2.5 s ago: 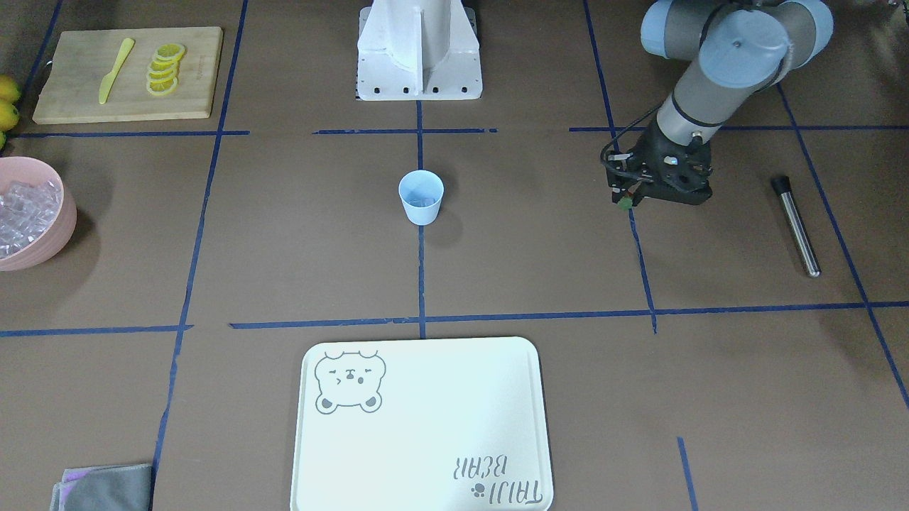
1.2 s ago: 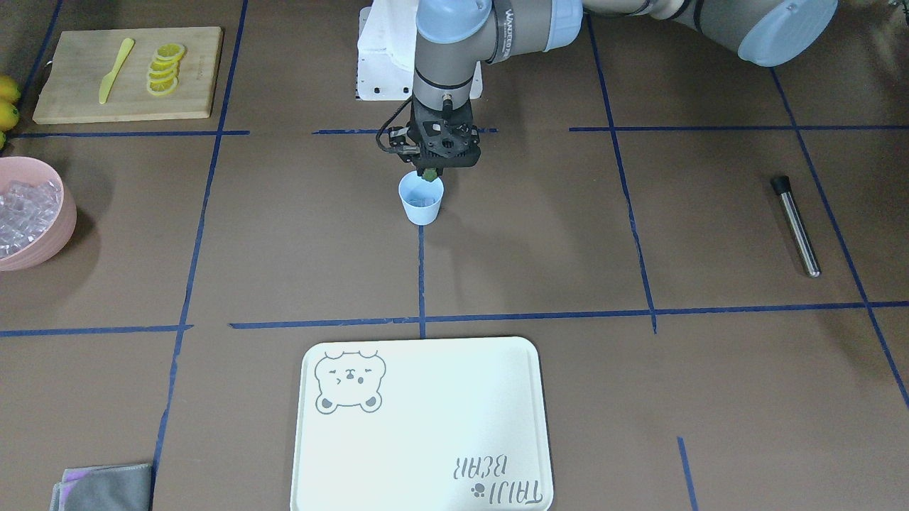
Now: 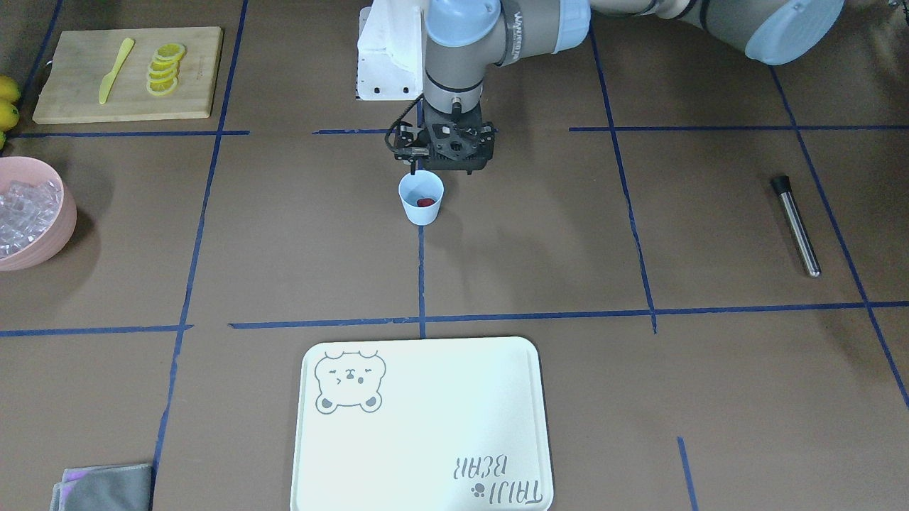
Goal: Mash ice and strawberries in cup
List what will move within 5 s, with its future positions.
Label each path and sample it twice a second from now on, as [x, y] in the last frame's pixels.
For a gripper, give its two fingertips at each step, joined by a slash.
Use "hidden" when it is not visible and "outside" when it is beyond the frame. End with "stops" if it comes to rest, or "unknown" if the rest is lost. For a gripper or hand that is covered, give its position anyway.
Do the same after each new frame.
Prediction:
steel muddler with black tip: [795, 226] [795, 226] [795, 226] [795, 226] [795, 226] [795, 226] [795, 226] [795, 226] [795, 226] [783, 235] [766, 248]
robot's left gripper: [504, 186]/[452, 184] [674, 222]/[619, 212] [816, 213]/[761, 205] [833, 214]/[782, 209] [831, 234]/[787, 233] [823, 249]/[785, 248] [818, 252]/[782, 251] [817, 250]/[784, 250] [817, 248]/[786, 248] [807, 250]/[794, 249] [806, 264]/[791, 260]

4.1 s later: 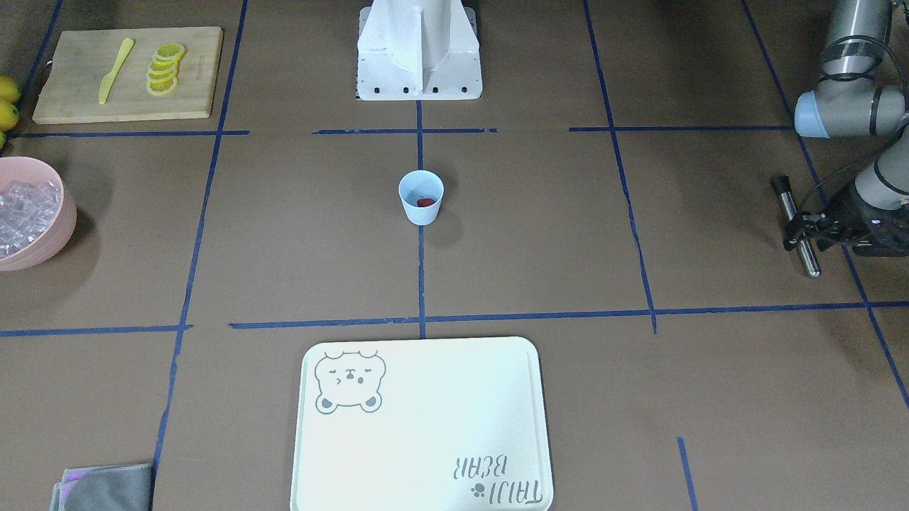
steel muddler with black tip: [795, 226] [779, 238] [762, 251] [745, 264] [635, 227] [522, 189] [456, 165] [438, 157] [420, 149] [417, 152] [414, 155]
robot's left gripper: [815, 248]/[788, 248] [807, 252]/[794, 251] [801, 274]/[785, 267] [747, 295]/[729, 282] [586, 256]/[573, 239] [487, 200]/[478, 184] [431, 145]/[423, 130] [422, 142]/[415, 128] [417, 149]/[410, 135] [413, 152]/[405, 139] [411, 159]/[404, 147]

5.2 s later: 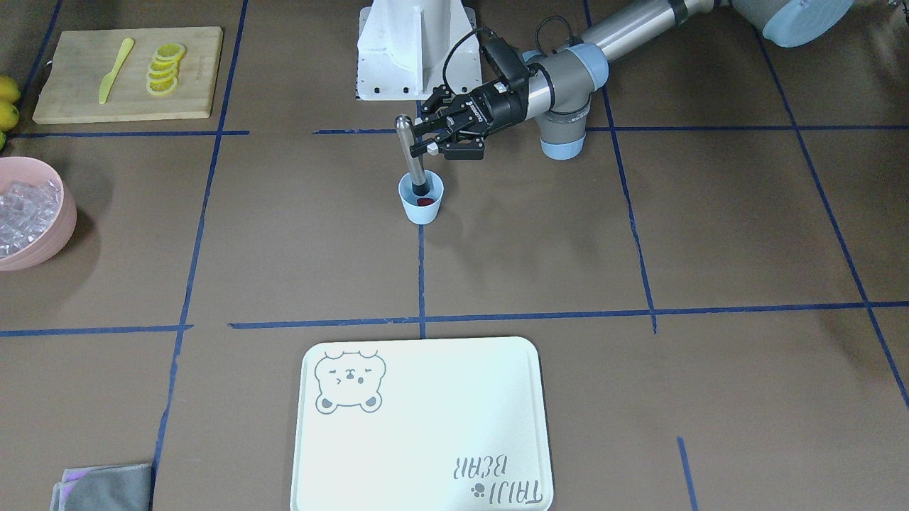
steel muddler with black tip: [412, 156] [422, 168] [431, 179] [488, 199] [588, 227] [670, 235] [740, 229] [809, 224] [818, 221] [814, 219] [808, 218]
robot's left gripper: [407, 153]/[399, 140] [411, 152]/[401, 138] [415, 184]/[403, 172] [478, 215]/[463, 206] [618, 253]/[599, 246] [751, 246]/[731, 244] [830, 237]/[812, 239] [837, 245]/[821, 247] [834, 240]/[819, 241] [826, 240]/[811, 241] [820, 238]/[793, 239]

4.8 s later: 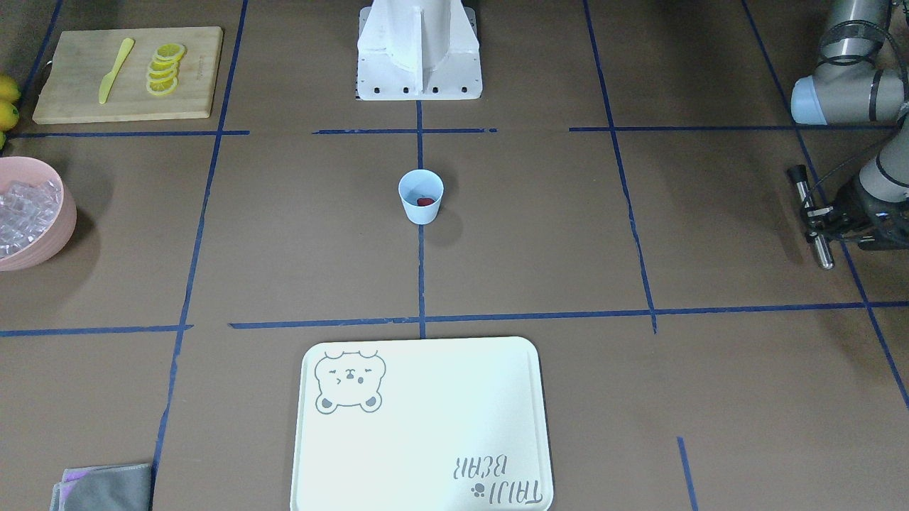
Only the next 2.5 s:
steel muddler with black tip: [811, 217] [801, 219] [793, 220] stops
robot's left gripper: [816, 239]/[799, 240] [830, 237]/[783, 237] [900, 229]/[847, 226] outside outside outside

